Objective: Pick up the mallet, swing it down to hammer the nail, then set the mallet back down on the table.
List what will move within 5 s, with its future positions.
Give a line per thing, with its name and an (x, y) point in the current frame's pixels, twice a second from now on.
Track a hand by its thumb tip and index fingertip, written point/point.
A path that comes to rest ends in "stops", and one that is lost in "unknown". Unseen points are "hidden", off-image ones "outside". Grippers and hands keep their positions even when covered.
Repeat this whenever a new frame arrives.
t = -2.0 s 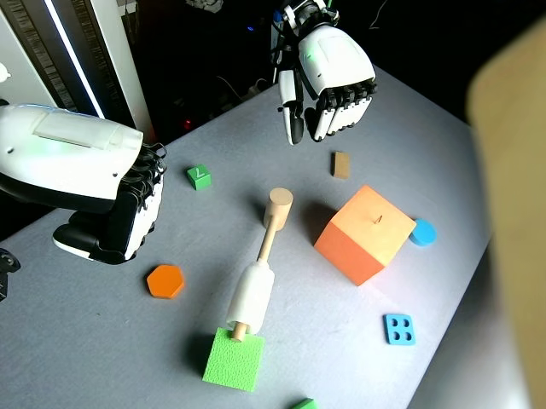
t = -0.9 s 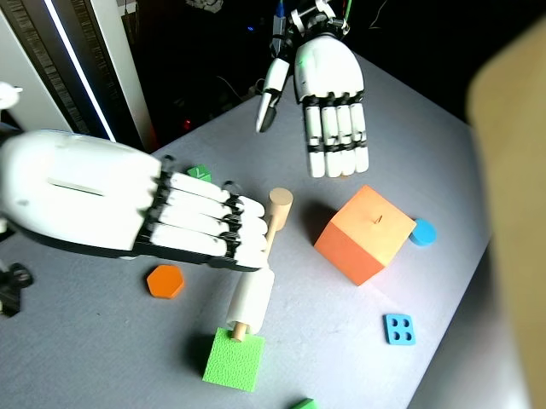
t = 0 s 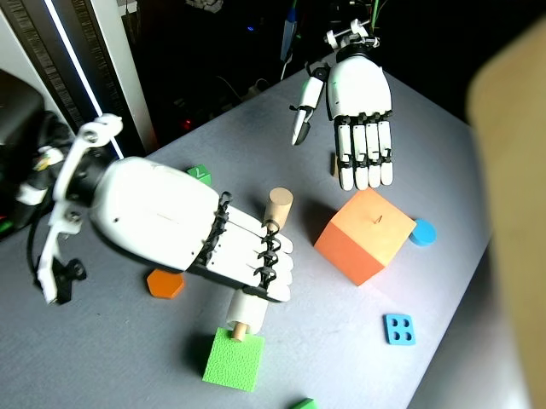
wooden mallet with white grip: (258, 268) (258, 268) (258, 268) (258, 268) (258, 268) (258, 268) (255, 268) (253, 255) (238, 257) (231, 263) (273, 238)
green textured cube: (234, 360) (234, 360) (234, 360) (234, 360) (234, 360) (234, 360) (224, 360) (219, 364) stops
left robot hand: (189, 257)/(291, 245) (206, 268)/(297, 264) (222, 279)/(304, 283) (236, 286)/(309, 295) (243, 288)/(317, 297) (244, 288)/(311, 298) (244, 286)/(275, 295) (239, 274)/(255, 280) (217, 276)/(231, 282) (201, 282)/(220, 289) (241, 260)/(271, 269)
right robot hand: (295, 144)/(347, 189) (297, 148)/(350, 193) (299, 151)/(352, 196) (299, 154)/(352, 199) (299, 158)/(353, 204) stops

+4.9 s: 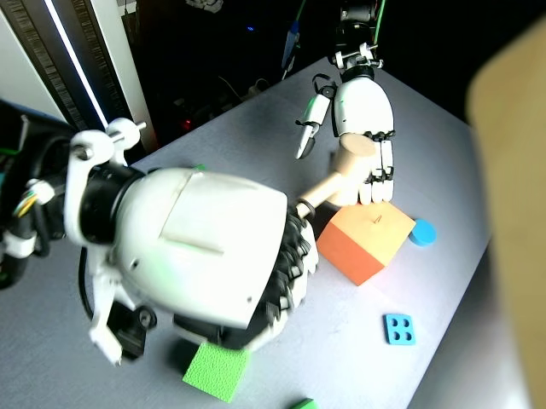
wooden mallet with white grip: (267, 237) (296, 241) (325, 245) (334, 247) (311, 245) (240, 250) (256, 238) (262, 233) (259, 228) (246, 221) (241, 226)
left robot hand: (235, 260)/(264, 268) (266, 262)/(295, 269) (298, 264)/(325, 270) (307, 265)/(332, 270) (282, 264)/(305, 269) (217, 262)/(239, 269) (244, 248)/(264, 255) (251, 243)/(274, 252) (246, 235)/(294, 245) (232, 227)/(295, 237) (232, 230)/(305, 228)
right robot hand: (299, 158)/(352, 204) (299, 158)/(352, 204) (299, 158)/(352, 204) (299, 158)/(352, 204) (298, 158)/(352, 204) (300, 159)/(353, 205) (314, 155)/(371, 203) (297, 133)/(352, 184) (286, 124)/(337, 176) (282, 122)/(333, 173) (282, 122)/(332, 173)

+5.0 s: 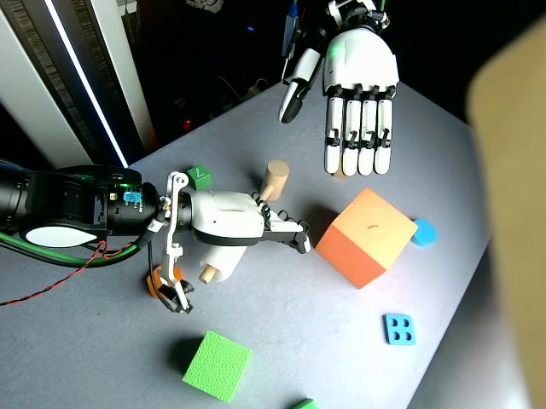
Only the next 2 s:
wooden mallet with white grip: (241, 226) (244, 246) (248, 250) stops
left robot hand: (232, 230)/(305, 228) (230, 234)/(313, 234) (211, 224)/(303, 207) (180, 241)/(265, 220) (152, 260)/(229, 239)

